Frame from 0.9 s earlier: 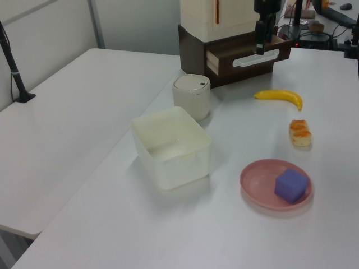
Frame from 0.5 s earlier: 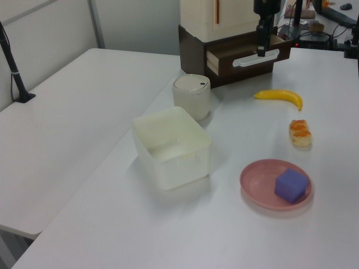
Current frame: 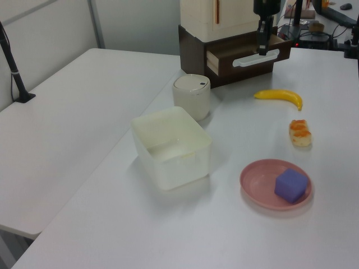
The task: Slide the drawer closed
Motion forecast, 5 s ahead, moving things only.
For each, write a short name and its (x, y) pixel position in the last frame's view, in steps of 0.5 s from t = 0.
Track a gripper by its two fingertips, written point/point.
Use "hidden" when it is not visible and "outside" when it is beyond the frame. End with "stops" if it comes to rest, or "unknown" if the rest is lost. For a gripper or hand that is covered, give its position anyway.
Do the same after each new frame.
brown drawer with white handle: (248, 54) (248, 54) (248, 54) (248, 54) (248, 54) (244, 51) (239, 47) stops
gripper: (264, 52)/(263, 55) (263, 55)/(263, 55) (264, 51)/(264, 51) (262, 54)/(262, 55) (260, 71)/(260, 71) (254, 72)/(254, 72) (248, 64)/(248, 64) (247, 62)/(247, 63) (225, 74)/(225, 74) (236, 80)/(236, 80) (256, 61)/(253, 65)

